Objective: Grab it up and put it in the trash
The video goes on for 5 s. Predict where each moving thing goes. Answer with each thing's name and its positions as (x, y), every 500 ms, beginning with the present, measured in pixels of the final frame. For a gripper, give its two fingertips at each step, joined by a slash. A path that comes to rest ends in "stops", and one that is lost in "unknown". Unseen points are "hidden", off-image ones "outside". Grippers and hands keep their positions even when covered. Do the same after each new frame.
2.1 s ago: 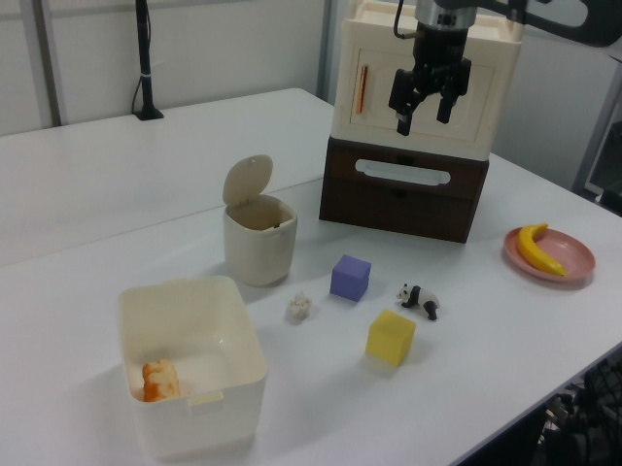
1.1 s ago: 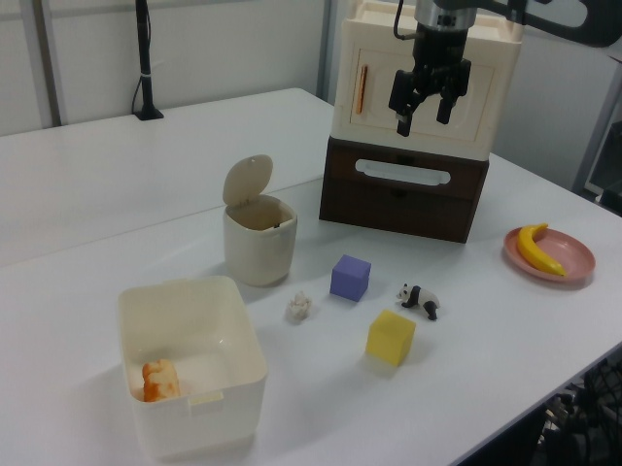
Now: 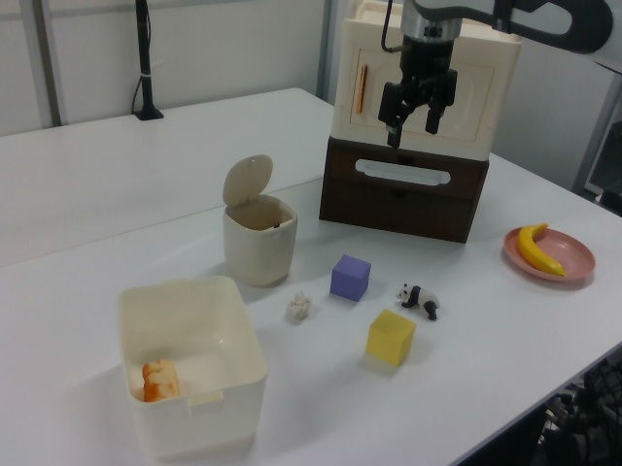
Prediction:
gripper: (430, 133)/(395, 145) (427, 138)/(391, 150) (413, 144)/(379, 158) (391, 152)/(358, 168) (355, 167)/(323, 185) (331, 193)/(306, 215) (314, 223)/(296, 249) (304, 234)/(292, 264) (294, 243)/(281, 276) (294, 259)/(280, 293) (304, 277)/(291, 311)

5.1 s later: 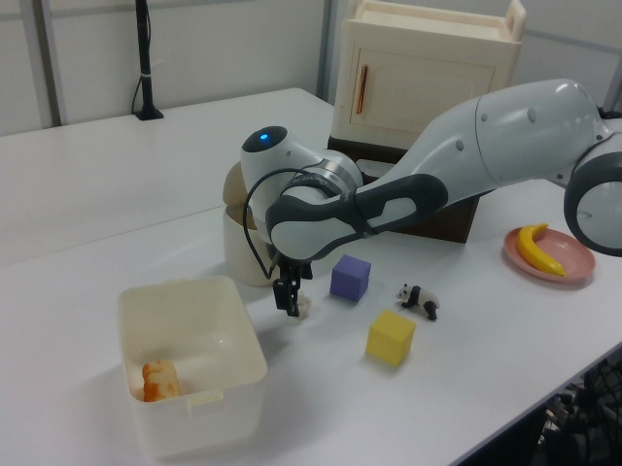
crumpled white paper ball: (299, 307) (299, 307) (299, 307) (299, 307) (299, 307) (299, 307) (299, 307) (299, 307) (299, 307) (300, 305) (294, 292)
gripper: (307, 278)/(294, 313) (314, 285)/(302, 319) (323, 281)/(312, 311) (315, 284)/(304, 317) (312, 285)/(306, 316) (318, 280)/(315, 303) (308, 282)/(305, 311) (307, 290)/(305, 319) (298, 285)/(296, 313) (297, 295)/(296, 312) (294, 299)/(294, 303)

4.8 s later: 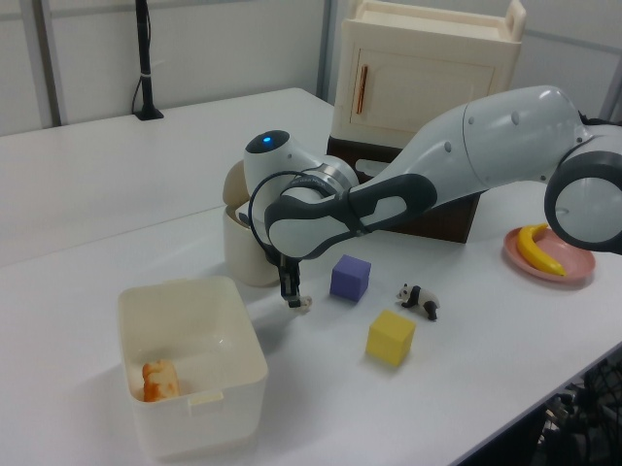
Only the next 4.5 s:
crumpled white paper ball: (300, 304) (293, 272) (317, 211) (294, 206) (276, 197) hidden hidden hidden hidden hidden
gripper: (294, 300)/(294, 304) (283, 267)/(283, 271) (316, 200)/(315, 203) (287, 203)/(286, 205) (271, 185)/(269, 188) (271, 180)/(259, 203) (271, 175)/(257, 204) (333, 171)/(306, 195) (436, 139)/(400, 161) (435, 127)/(399, 147)

